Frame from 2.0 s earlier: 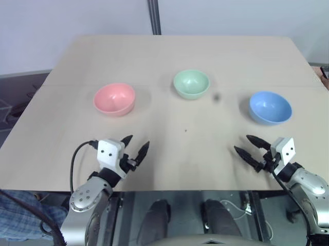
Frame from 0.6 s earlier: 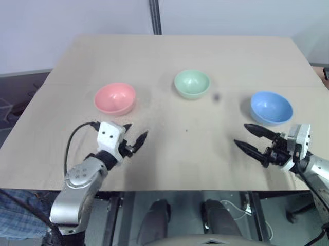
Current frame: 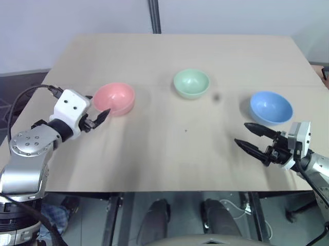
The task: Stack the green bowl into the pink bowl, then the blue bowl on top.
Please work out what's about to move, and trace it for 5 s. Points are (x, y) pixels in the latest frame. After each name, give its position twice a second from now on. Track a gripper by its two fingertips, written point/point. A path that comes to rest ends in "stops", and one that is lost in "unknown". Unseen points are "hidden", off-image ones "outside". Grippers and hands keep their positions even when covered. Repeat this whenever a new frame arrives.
pink bowl: (115, 99) (114, 99) (116, 101) (115, 100) (113, 100) (112, 100) (117, 100) (175, 122) (175, 117) stops
left gripper: (93, 97)/(111, 109) (106, 97)/(120, 111) (116, 100)/(127, 114) (117, 94)/(130, 107) (119, 93)/(133, 105) (124, 109)/(130, 116) (131, 111)/(136, 113) (177, 140)/(180, 146) (181, 127)/(179, 142) (180, 113)/(184, 139) (137, 101)/(152, 119)
right gripper: (234, 139)/(244, 124) (235, 136)/(246, 121) (237, 135)/(248, 121) (237, 135)/(249, 121) (237, 135)/(249, 121) (237, 136)/(249, 122) (237, 136)/(249, 121) (235, 134)/(247, 120) (234, 135)/(245, 121) (235, 132)/(246, 118) (237, 115)/(250, 103)

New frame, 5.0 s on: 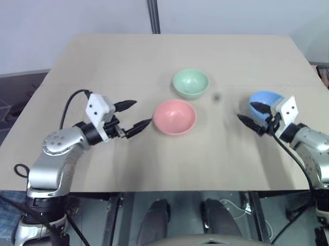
green bowl: (192, 84) (192, 84) (184, 81) (183, 80) (187, 80) (179, 87) (170, 94) (170, 115) stops
blue bowl: (271, 108) (271, 108) (268, 106) (268, 106) (268, 106) (268, 106) (268, 106) (268, 106) (268, 106) (270, 106) (269, 95)
left gripper: (137, 101)/(152, 119) (135, 108)/(146, 130) (122, 108)/(135, 128) (116, 109)/(131, 129) (116, 109)/(130, 128) (115, 106)/(130, 125) (115, 104)/(129, 123) (120, 102)/(132, 121) (153, 91)/(161, 114) (179, 86)/(182, 109) (176, 82)/(181, 104)
right gripper: (237, 115)/(250, 103) (200, 97)/(208, 83) (192, 98)/(197, 83) (182, 99)/(186, 88) (182, 97)/(184, 93) (177, 108)/(177, 103) (172, 119)/(170, 114) (179, 119)/(178, 96) (227, 93)/(239, 76) (243, 112)/(254, 95) (244, 102)/(250, 94)

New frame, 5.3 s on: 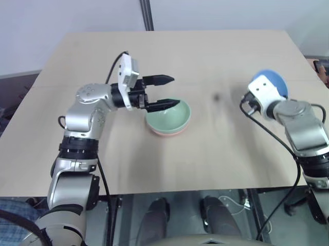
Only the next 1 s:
blue bowl: (268, 89) (214, 78) (188, 84)
left gripper: (174, 79)/(180, 101) (133, 87)/(144, 106) (113, 96)/(125, 115)
right gripper: (245, 97)/(248, 94) (200, 96)/(204, 93) (178, 105)/(182, 101)

